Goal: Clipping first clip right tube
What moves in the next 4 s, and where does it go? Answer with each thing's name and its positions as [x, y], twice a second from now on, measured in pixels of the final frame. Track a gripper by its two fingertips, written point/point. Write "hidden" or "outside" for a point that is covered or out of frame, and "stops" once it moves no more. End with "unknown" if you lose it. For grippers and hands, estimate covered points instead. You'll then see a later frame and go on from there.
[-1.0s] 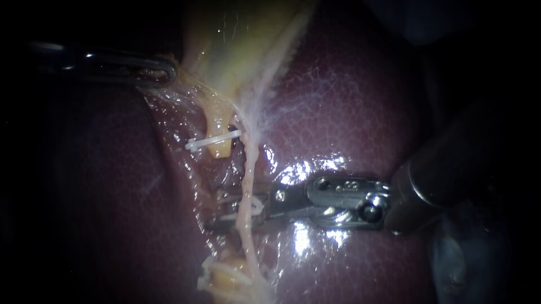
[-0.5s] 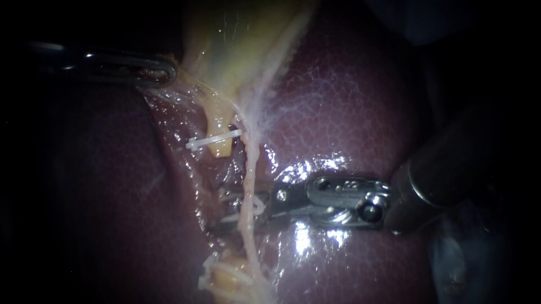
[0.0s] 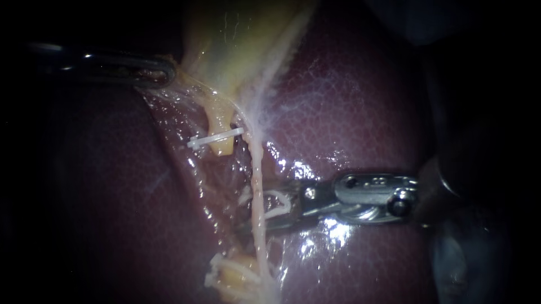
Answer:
white surgical clip: [266, 203] [287, 203] [300, 203] [304, 204] [281, 215] [259, 229] [257, 236] [254, 243] [253, 247]
right gripper: [242, 193]/[236, 230] [262, 189]/[254, 231] [273, 191]/[268, 231] [276, 193]/[274, 231] [254, 206]/[252, 241] [234, 222]/[230, 252] [230, 231]/[228, 254] [227, 241]/[226, 256] [225, 247]/[225, 258]

